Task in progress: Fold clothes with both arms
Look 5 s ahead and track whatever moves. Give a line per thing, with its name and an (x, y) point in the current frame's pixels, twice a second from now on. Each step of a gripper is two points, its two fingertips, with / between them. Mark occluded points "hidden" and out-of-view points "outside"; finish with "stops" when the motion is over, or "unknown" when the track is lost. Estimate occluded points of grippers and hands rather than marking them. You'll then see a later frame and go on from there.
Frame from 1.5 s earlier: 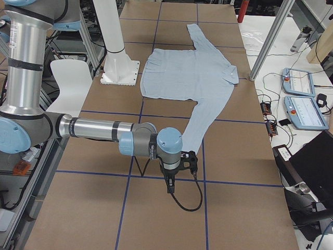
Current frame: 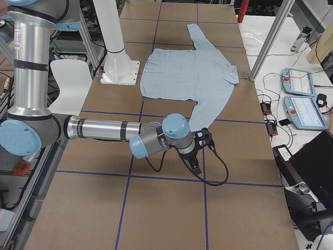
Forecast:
light blue shirt: (192, 80) (192, 80) (192, 80) (192, 80) (192, 80) (192, 79) (192, 78) (191, 76) (191, 74) stops
robot's right gripper: (191, 153)/(198, 170) (197, 137)/(198, 153) (191, 139)/(189, 152) (189, 145)/(186, 156) (188, 150)/(187, 156) (188, 152)/(188, 152) (195, 131)/(195, 131) (214, 88)/(214, 88) (213, 64)/(213, 64) (202, 54)/(202, 54) (197, 49)/(197, 49)

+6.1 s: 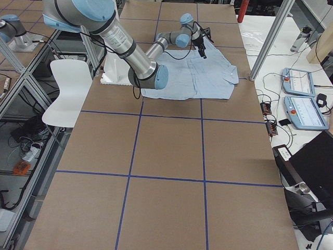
robot's left gripper: outside outside (196, 4)/(193, 7) (193, 13)/(191, 16) (191, 20)/(188, 23) (190, 22)/(187, 26) (191, 23)/(189, 26) (189, 25)/(188, 26) stops
robot's right gripper: (204, 49)/(205, 57) (221, 68)/(224, 77) (222, 91)/(227, 103) (221, 102)/(227, 114) stops

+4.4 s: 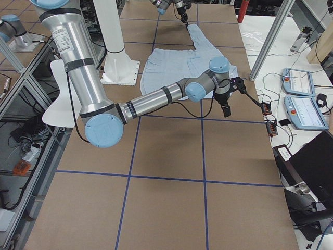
robot's left gripper: (188, 26)/(187, 27) (188, 26)/(188, 26) (194, 26)/(194, 26) (203, 35)/(203, 35) (202, 55)/(202, 55) (193, 69)/(193, 69) (185, 77)/(184, 77) (187, 67)/(182, 70) (189, 52)/(184, 54) (184, 40)/(180, 43) (170, 42)/(167, 45)
robot's right gripper: (220, 104)/(226, 116) (220, 103)/(226, 116) (220, 104)/(226, 117) (220, 104)/(226, 117) (220, 106)/(225, 119) (219, 107)/(224, 120) (219, 107)/(224, 120) (214, 99)/(218, 111) (197, 83)/(198, 95) (176, 83)/(174, 94) (163, 86)/(160, 97)

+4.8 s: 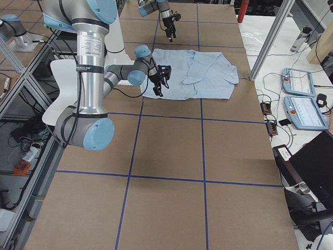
robot's left gripper: (175, 39)/(171, 43) (161, 46)/(159, 50) (159, 49)/(158, 52) (158, 50)/(158, 52) (157, 50)/(157, 52) stops
robot's right gripper: (165, 85)/(162, 96) (162, 86)/(160, 97) (162, 86)/(160, 97) (161, 86)/(159, 97) (162, 86)/(159, 97) (162, 87)/(160, 97) (162, 87)/(160, 97) (162, 87)/(159, 97) (161, 87)/(159, 97) (158, 86)/(155, 97) (153, 88)/(151, 97)

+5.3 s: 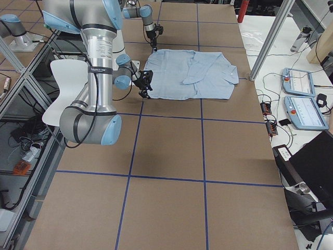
light blue shirt: (188, 74) (188, 74) (188, 74) (188, 74) (188, 74) (188, 74) (184, 72) (179, 70) (181, 72) (183, 74) (185, 74)
robot's left gripper: (156, 52)/(156, 52) (157, 51)/(157, 51) (157, 51)/(157, 51) (157, 51)/(157, 51) (157, 51)/(157, 51) (157, 51)/(157, 51) (151, 42)/(151, 42) (142, 23)/(142, 23) (155, 31)/(155, 31) (174, 33)/(174, 33) (187, 41)/(187, 41)
robot's right gripper: (152, 91)/(150, 98) (148, 92)/(146, 98) (146, 94)/(145, 100) (145, 94)/(144, 98) (145, 95)/(145, 97) (146, 94)/(146, 94) (142, 81)/(142, 81) (135, 64)/(135, 64) (148, 63)/(148, 63) (170, 64)/(170, 64) (190, 75)/(190, 75)

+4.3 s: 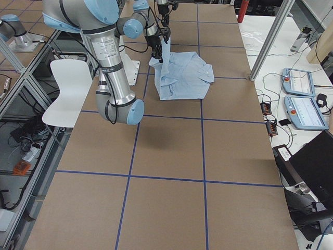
light blue shirt: (182, 73) (184, 74) (186, 74) (188, 75) (189, 75) (189, 76) (189, 76) (189, 76) (189, 76) (189, 71) (190, 66)
robot's left gripper: (166, 32)/(166, 32) (182, 37)/(182, 37) (195, 46)/(195, 46) (202, 49)/(202, 49) (203, 51)/(203, 51) (203, 48)/(201, 52) (190, 43)/(188, 48) (175, 48)/(173, 52) (172, 51)/(170, 55) (172, 53)/(171, 54) (174, 49)/(174, 49)
robot's right gripper: (161, 63)/(161, 63) (182, 69)/(182, 69) (199, 82)/(199, 82) (207, 88)/(207, 88) (203, 91)/(203, 92) (202, 86)/(201, 92) stops

